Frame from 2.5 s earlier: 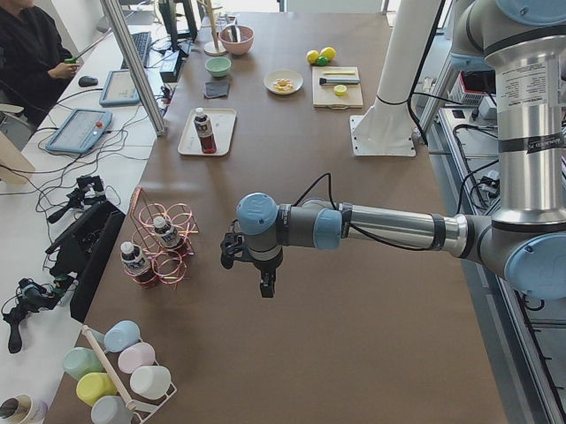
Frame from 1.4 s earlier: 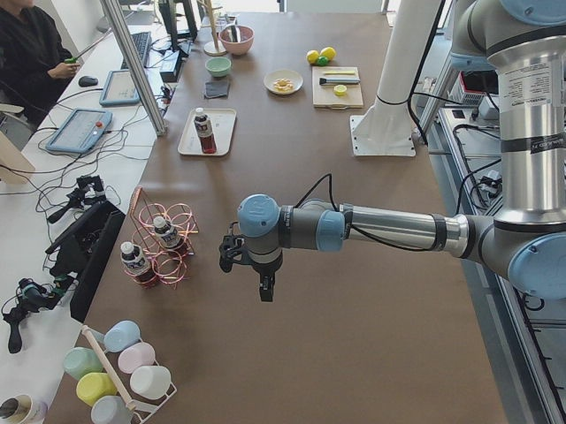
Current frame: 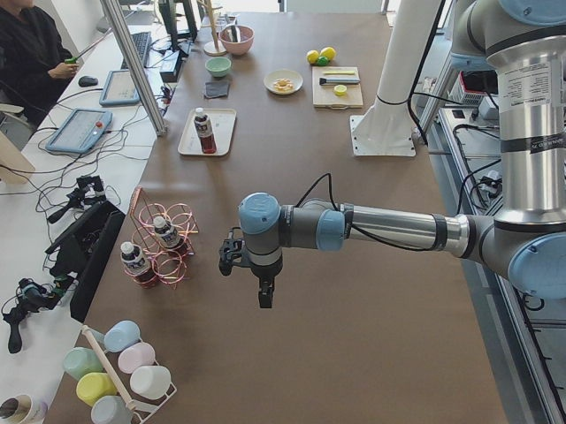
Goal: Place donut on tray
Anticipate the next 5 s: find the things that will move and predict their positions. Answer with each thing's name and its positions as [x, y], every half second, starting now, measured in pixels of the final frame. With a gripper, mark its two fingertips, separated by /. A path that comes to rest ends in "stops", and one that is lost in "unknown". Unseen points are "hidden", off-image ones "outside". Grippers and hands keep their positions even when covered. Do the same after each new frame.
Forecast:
right gripper: outside outside outside outside outside outside [266, 19]/[268, 17] [267, 42]/[269, 39] [271, 59]/[273, 56] [281, 64]/[283, 61] [284, 69]/[286, 66]

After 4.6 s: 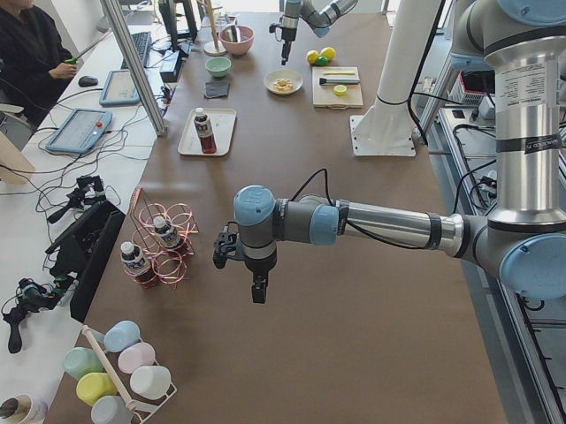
cream round plate: [283, 82] [283, 82] [283, 82] [283, 82] [283, 81] [275, 75] [254, 79] [228, 86] [214, 97] [203, 108] [205, 123]
glazed donut: [283, 85] [283, 85] [283, 85] [283, 85] [283, 84] [275, 78] [253, 81] [226, 88] [212, 100] [201, 112] [202, 130]
left gripper: [259, 303]/[259, 299] [259, 304]/[259, 299] [259, 304]/[260, 299] [259, 305]/[260, 299] [259, 304]/[260, 299] [258, 305]/[259, 299] [256, 304]/[257, 299] [254, 304]/[255, 299] [252, 304]/[253, 300] [249, 305]/[250, 300] [235, 302]/[236, 297]
right gripper: [283, 65]/[285, 63] [284, 69]/[286, 67] [286, 73]/[287, 71] [286, 75]/[287, 72] [286, 72]/[287, 70] [280, 67]/[281, 65] [261, 71]/[262, 69] [238, 78]/[239, 77] [225, 88]/[227, 87] [215, 99]/[217, 97] [214, 110]/[218, 108]

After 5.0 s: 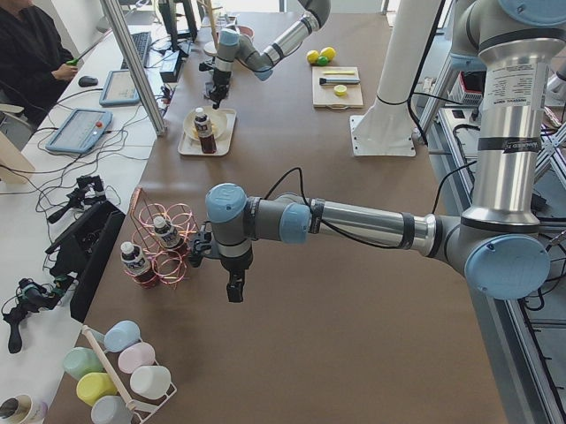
left gripper: [235, 302]/[236, 297] [235, 301]/[236, 297] [235, 302]/[237, 297] [237, 303]/[238, 298] [237, 303]/[238, 299] [237, 303]/[238, 299] [237, 303]/[238, 299] [239, 305]/[240, 300] [241, 306]/[242, 301] [244, 307]/[245, 302] [250, 306]/[251, 301]
right gripper: [214, 110]/[218, 109] [209, 104]/[218, 101] [214, 84]/[223, 81] [224, 57]/[231, 55] outside outside outside outside outside outside outside

